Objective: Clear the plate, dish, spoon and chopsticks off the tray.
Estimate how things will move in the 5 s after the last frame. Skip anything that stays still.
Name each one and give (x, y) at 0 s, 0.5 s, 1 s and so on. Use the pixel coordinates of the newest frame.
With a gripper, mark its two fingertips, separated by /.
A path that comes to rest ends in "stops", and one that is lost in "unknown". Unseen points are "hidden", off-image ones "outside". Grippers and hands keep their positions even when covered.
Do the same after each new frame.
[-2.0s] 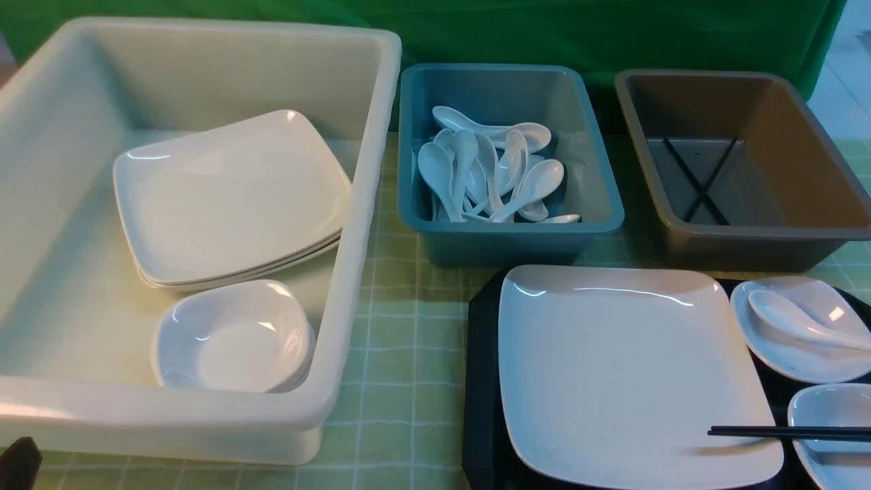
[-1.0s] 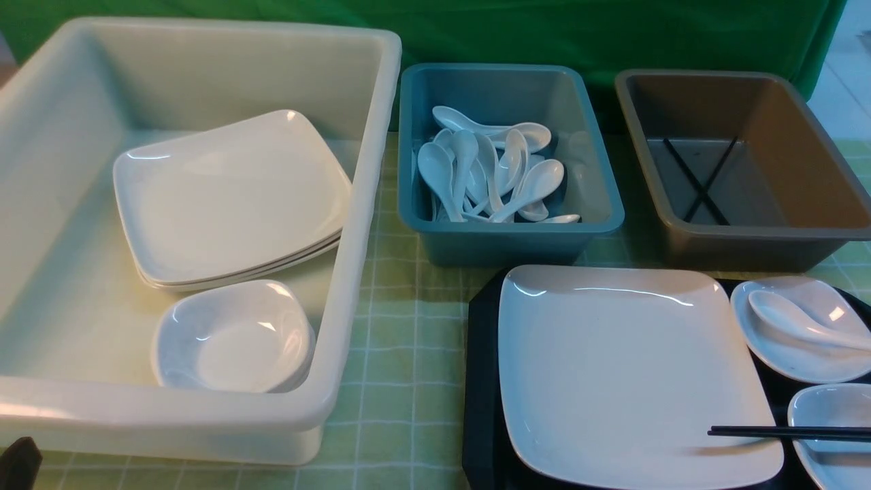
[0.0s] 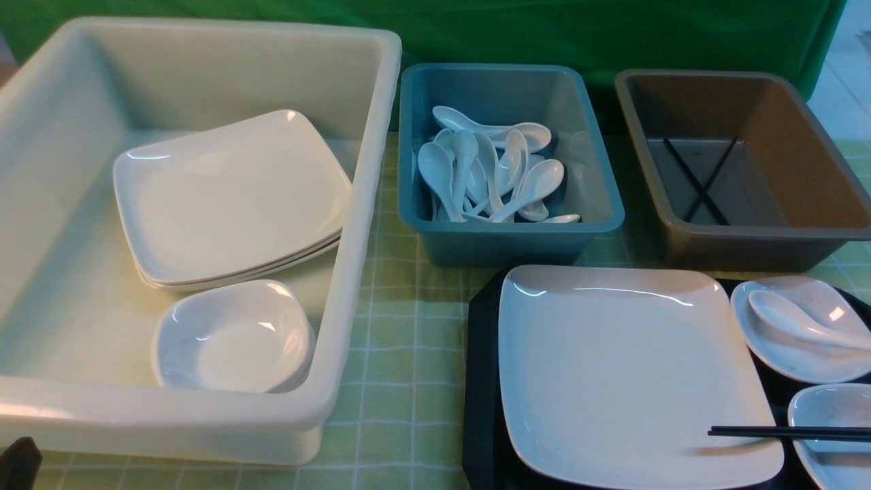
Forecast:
black chopsticks: (797, 433) (797, 433) (797, 433) (797, 433) (797, 433) (806, 387) (817, 330) (828, 273) (831, 81) (753, 120) (694, 184)
robot's right gripper: outside outside outside outside (867, 468)/(858, 417) (853, 470)/(841, 423) (864, 461)/(861, 451) outside (821, 113)/(832, 108) (733, 119)/(742, 119) (711, 136)/(755, 141)

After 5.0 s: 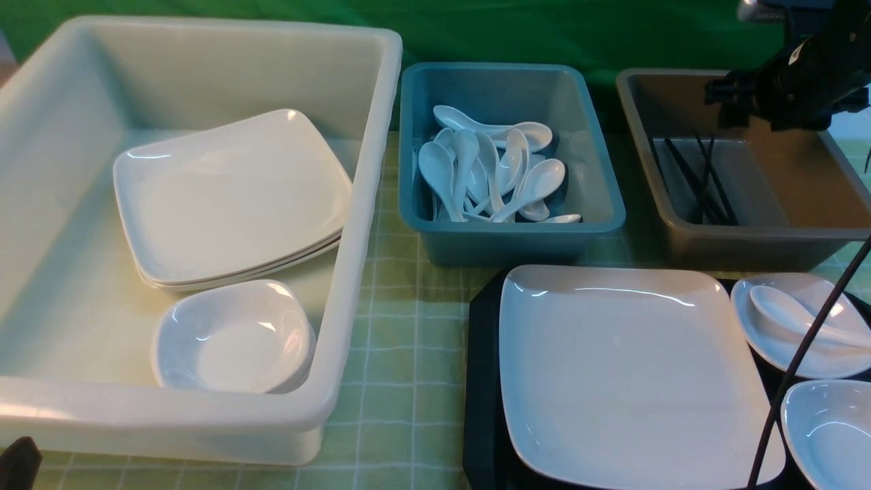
black chopsticks: (694, 184) (676, 182) stops
white soup spoon: (803, 317) (803, 317) (803, 317) (815, 302) (846, 264) (791, 169) (713, 143) (587, 109) (514, 164) stops
robot's right gripper: (711, 136)/(755, 141) outside outside outside outside (850, 239)/(860, 230) (735, 224)/(745, 217) (575, 154)/(584, 150) (528, 170)/(555, 158) (643, 90)/(644, 90) (846, 271)/(848, 269)

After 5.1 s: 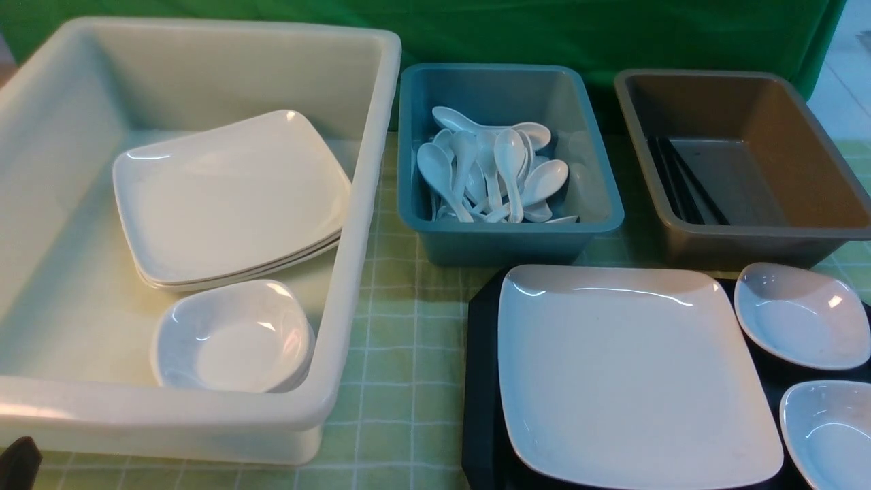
small white dish: (833, 436) (833, 436) (833, 436) (833, 436) (833, 436) (841, 436) (743, 387) (471, 266) (288, 227) (240, 310) (229, 333)
robot's left gripper: outside/(20, 445) outside/(20, 445) outside/(12, 427) (5, 421)/(6, 401) outside/(4, 407) outside/(4, 408) outside/(4, 408) outside/(4, 408) outside/(4, 409) outside/(8, 413) outside/(10, 414)
robot's right gripper: outside outside outside outside outside outside outside (556, 222)/(559, 220) (236, 310)/(239, 307) (224, 366)/(227, 362) (199, 368)/(223, 339)

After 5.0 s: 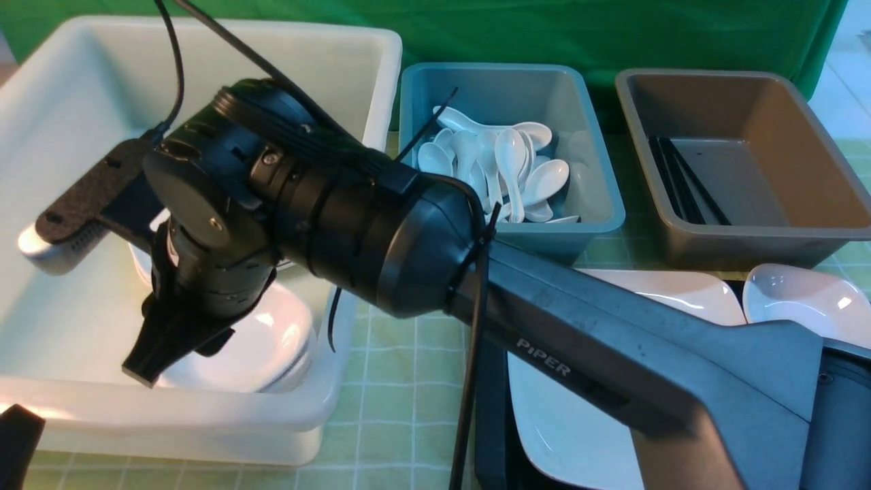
small white dish: (810, 317) hidden (810, 317) (810, 317) (812, 316) (819, 311) (648, 181) (296, 183) (241, 322) (229, 327) (226, 328)
robot's right gripper: (198, 368)/(223, 340) (240, 192)/(247, 185) (776, 207)/(780, 203) (828, 399)/(859, 370) (829, 409)/(841, 372) (845, 376)/(846, 370) (722, 219)/(724, 216) (275, 275)/(276, 271) (261, 385)/(260, 381) (250, 404)/(234, 361) (387, 278)/(388, 262)

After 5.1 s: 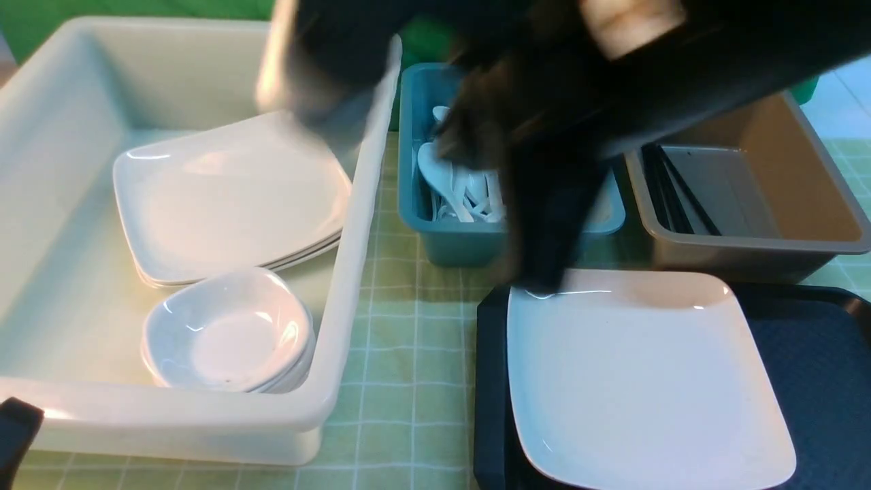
white square plate: (644, 380) (644, 380) (644, 380) (644, 380) (648, 380) (660, 380) (694, 354) (588, 246) (253, 79) (233, 127) (212, 174)
robot's left gripper: outside/(5, 407) (126, 295)/(126, 295) (476, 464)/(477, 464) outside/(579, 487) (541, 464)/(591, 437) (548, 416)/(588, 389) (569, 394)/(574, 391) (496, 159)/(499, 156) (104, 73)/(106, 69) (34, 151)/(35, 147) (111, 212)/(113, 208)
robot's right gripper: (466, 202)/(467, 199) outside outside outside outside outside outside outside outside outside outside

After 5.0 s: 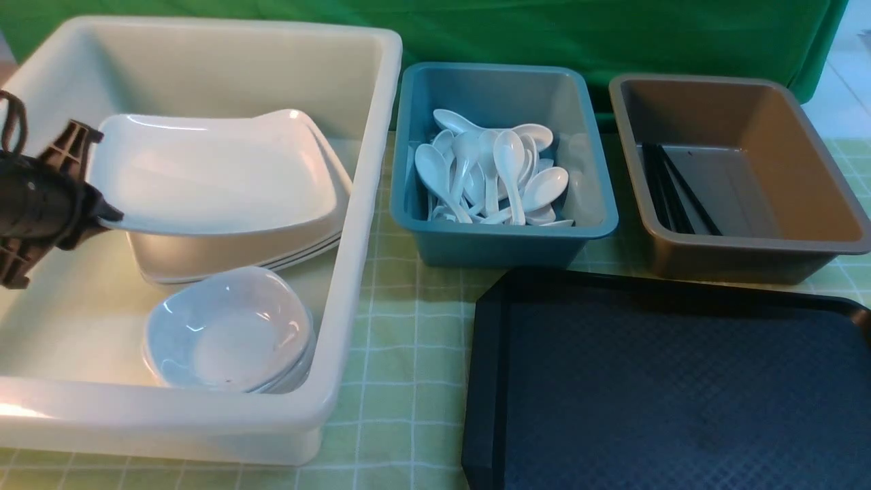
white square plate: (212, 174) (228, 179) (226, 173) (230, 184) stops
robot's left gripper: (111, 212)/(113, 208) (146, 241)/(169, 211) (147, 228)/(185, 200) (129, 209)/(167, 188) (100, 142)/(126, 132) (83, 106)/(84, 106) (85, 110)/(86, 110) (87, 127)/(88, 127) (42, 97)/(42, 97) (42, 130)/(43, 130) (42, 139)/(43, 139)
robot's right gripper: outside outside outside outside outside (686, 398)/(687, 396) outside outside outside outside outside

